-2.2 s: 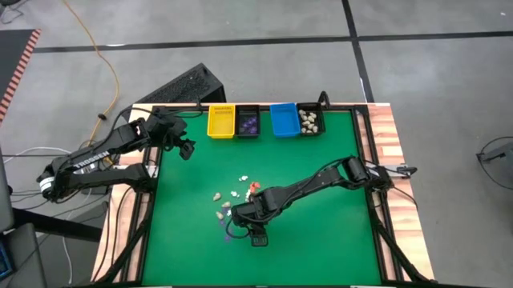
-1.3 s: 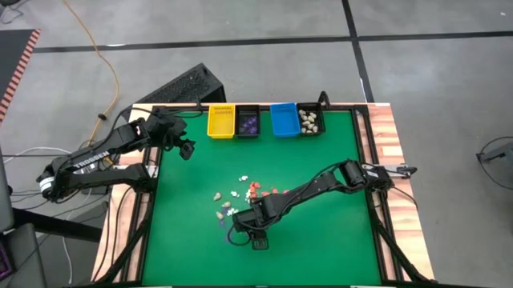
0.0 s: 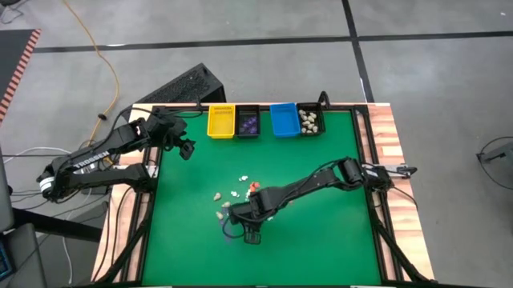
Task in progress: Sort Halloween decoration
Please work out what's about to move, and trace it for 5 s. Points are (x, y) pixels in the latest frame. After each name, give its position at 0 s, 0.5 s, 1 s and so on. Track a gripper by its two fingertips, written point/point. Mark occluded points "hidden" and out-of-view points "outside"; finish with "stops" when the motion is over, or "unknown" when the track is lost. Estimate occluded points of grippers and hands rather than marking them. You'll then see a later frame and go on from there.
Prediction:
robot's right gripper: (250, 223)/(250, 223) (242, 206)/(242, 205) (247, 224)/(247, 212) (250, 227)/(249, 215) (253, 226)/(253, 218) (253, 221)/(253, 221) (255, 228)/(256, 222) (250, 231)/(251, 219) (251, 224)/(252, 218) (251, 220)/(251, 220) (242, 189)/(242, 189)

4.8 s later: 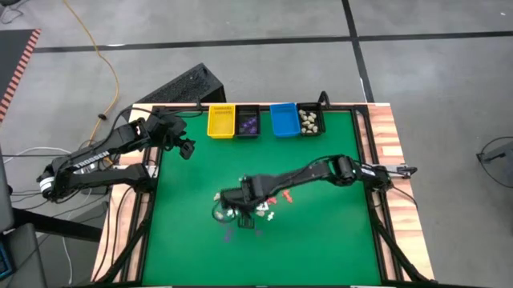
robot's right gripper: (244, 206)/(244, 206) (244, 155)/(244, 155) (247, 125)/(250, 120) (243, 178)/(244, 171) (256, 237)/(254, 227) (258, 245)/(258, 233) (257, 241)/(257, 228) (260, 239)/(260, 226) (264, 232)/(263, 219) (265, 222)/(265, 219) (261, 224)/(261, 224)

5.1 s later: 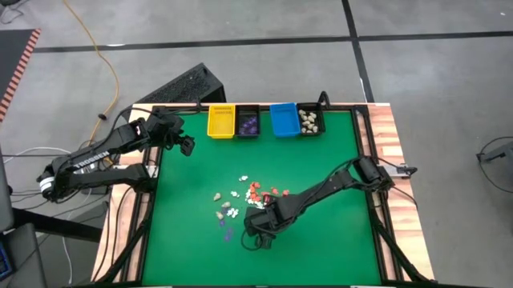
robot's right gripper: (259, 224)/(259, 224) (258, 224)/(260, 216) (264, 228)/(267, 216) (260, 229)/(262, 217) (258, 232)/(260, 220) (262, 225)/(262, 224) (258, 221)/(258, 221) (260, 232)/(262, 223) (264, 230)/(266, 217) (266, 224)/(266, 224) (256, 216)/(256, 216)

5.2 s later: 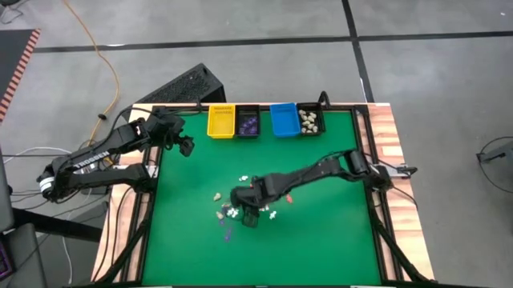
robot's right gripper: (247, 204)/(247, 204) (237, 155)/(237, 155) (246, 125)/(250, 121) (231, 159)/(235, 152) (226, 223)/(224, 213) (225, 236)/(225, 226) (232, 234)/(232, 225) (235, 230)/(235, 229) (227, 220)/(227, 220) (226, 181)/(227, 180) (225, 231)/(225, 220)

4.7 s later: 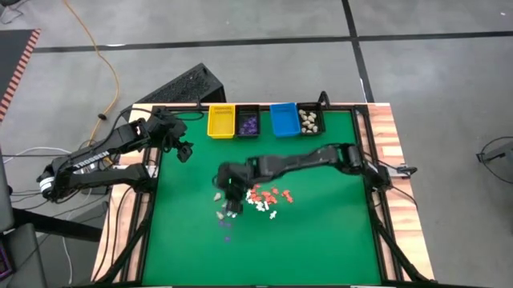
purple decoration: (228, 225) hidden hidden hidden hidden hidden hidden hidden (251, 126) stops
robot's right gripper: (225, 200)/(226, 195) (225, 230)/(226, 219) (229, 232)/(230, 221) (234, 227)/(234, 226) (226, 219)/(226, 219) (226, 169)/(226, 169) (241, 122)/(242, 121) (234, 135)/(239, 128) (218, 203)/(218, 193) (219, 231)/(218, 221) (217, 216)/(218, 206)

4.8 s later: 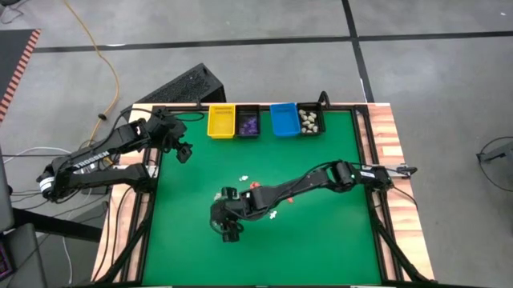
robot's right gripper: (218, 222)/(218, 212) (222, 217)/(223, 209) (222, 215)/(223, 208) (222, 214)/(223, 207) (225, 215)/(226, 209) (226, 211)/(226, 211) (220, 206)/(220, 206) (220, 220)/(220, 212) (223, 219)/(223, 208) (226, 218)/(227, 213) (227, 216)/(227, 216)

